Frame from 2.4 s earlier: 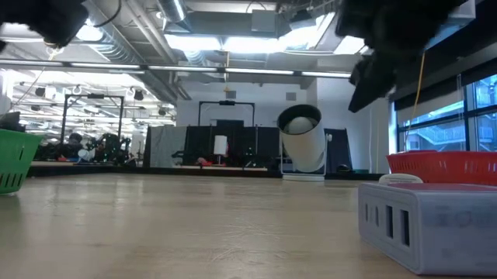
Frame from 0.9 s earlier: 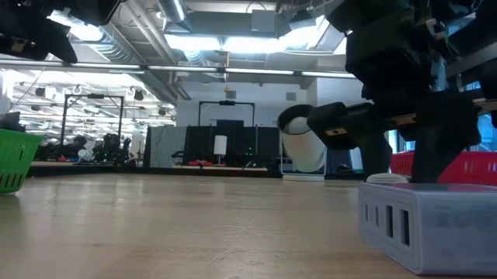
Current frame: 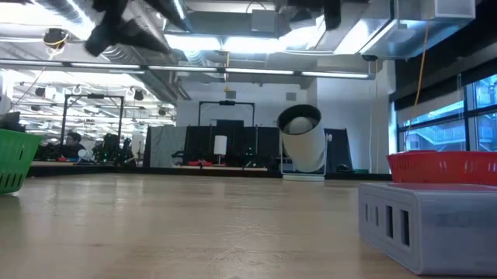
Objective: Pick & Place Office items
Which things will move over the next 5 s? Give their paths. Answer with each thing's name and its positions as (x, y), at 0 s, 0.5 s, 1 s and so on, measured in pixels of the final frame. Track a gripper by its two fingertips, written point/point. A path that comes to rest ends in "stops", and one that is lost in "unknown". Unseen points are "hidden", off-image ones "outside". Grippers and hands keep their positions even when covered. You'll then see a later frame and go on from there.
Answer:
small white eraser-like item: hidden hidden (331, 78) (399, 109) (459, 131) hidden hidden hidden hidden hidden hidden
robot's left gripper: (170, 53)/(186, 33) (201, 18)/outside (203, 17)/outside (203, 18)/outside (203, 18)/outside (202, 18)/outside (202, 18)/outside (204, 17)/outside (207, 6)/outside outside outside
robot's right gripper: outside/(276, 1) outside (285, 19)/(290, 35) (393, 119)/(403, 125) (459, 132)/(469, 130) (472, 150)/(485, 148) (464, 152)/(481, 150) (454, 142)/(476, 141) (350, 17)/(348, 49) outside/(322, 41) outside/(381, 66)

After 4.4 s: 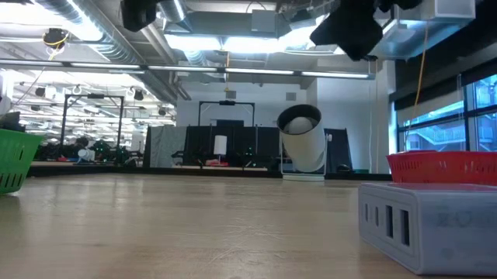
white multi-port USB charger: (435, 228) (435, 228) (435, 228) (435, 228) (392, 172) (322, 79) hidden hidden (322, 18) (395, 78) (431, 102)
robot's left gripper: outside outside outside outside outside outside outside outside outside (205, 4)/outside (215, 21)/outside
robot's right gripper: outside/(319, 40) outside/(371, 55) outside/(367, 95) outside/(370, 188) (489, 255)/(407, 235) (358, 152)/(341, 162) outside outside (316, 12)/(324, 30) (383, 83)/(391, 87) (420, 113)/(429, 114)

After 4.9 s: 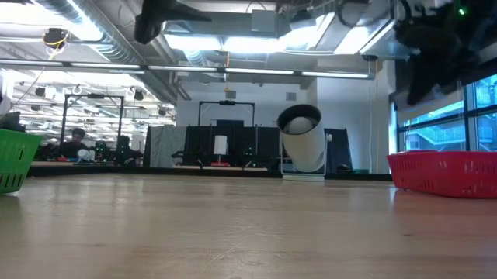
white multi-port USB charger: (429, 96) (437, 125) (445, 154) stops
robot's left gripper: (213, 19)/outside (220, 27)/outside (220, 26)/outside (220, 26)/outside outside outside outside (106, 18)/outside (113, 42)/(111, 21) (119, 73)/(120, 54) (119, 77)/(121, 60)
robot's right gripper: (409, 102)/(417, 103) (431, 142)/(446, 143) (425, 143)/(446, 143) (411, 118)/(428, 122) (386, 59)/(393, 70) (397, 54)/(398, 69) (383, 59)/(386, 71) (365, 78)/(368, 96) (346, 89)/(348, 114) (351, 110)/(353, 132) (369, 103)/(369, 129)

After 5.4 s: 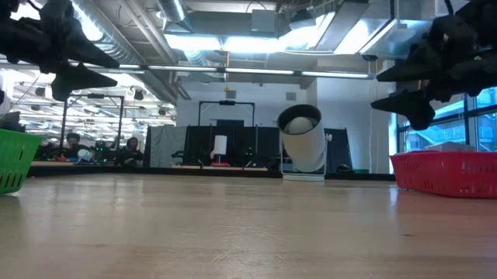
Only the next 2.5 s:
robot's left gripper: (117, 84)/(119, 68) (115, 90)/(120, 77) (131, 73)/(131, 59) stops
robot's right gripper: (376, 80)/(371, 106) (385, 83)/(380, 107) (384, 91)/(381, 111) stops

